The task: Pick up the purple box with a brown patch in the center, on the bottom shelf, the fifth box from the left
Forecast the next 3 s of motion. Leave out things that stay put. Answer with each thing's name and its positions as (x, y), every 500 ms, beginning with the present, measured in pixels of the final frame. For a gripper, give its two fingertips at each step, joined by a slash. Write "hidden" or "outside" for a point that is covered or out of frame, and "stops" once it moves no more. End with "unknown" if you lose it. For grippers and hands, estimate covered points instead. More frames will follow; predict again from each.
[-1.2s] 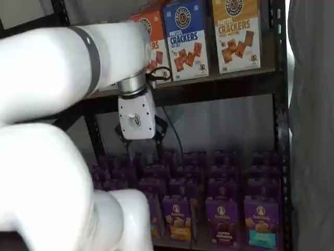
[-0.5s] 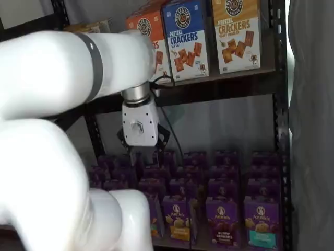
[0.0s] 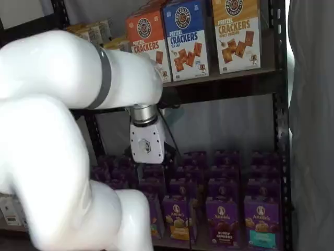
gripper: (142, 177)/(167, 178) (152, 194)/(176, 195) (162, 206)/(185, 208) (170, 213)/(192, 216) (179, 217)/(201, 220) (187, 215)/(208, 217) (191, 209)/(212, 210)

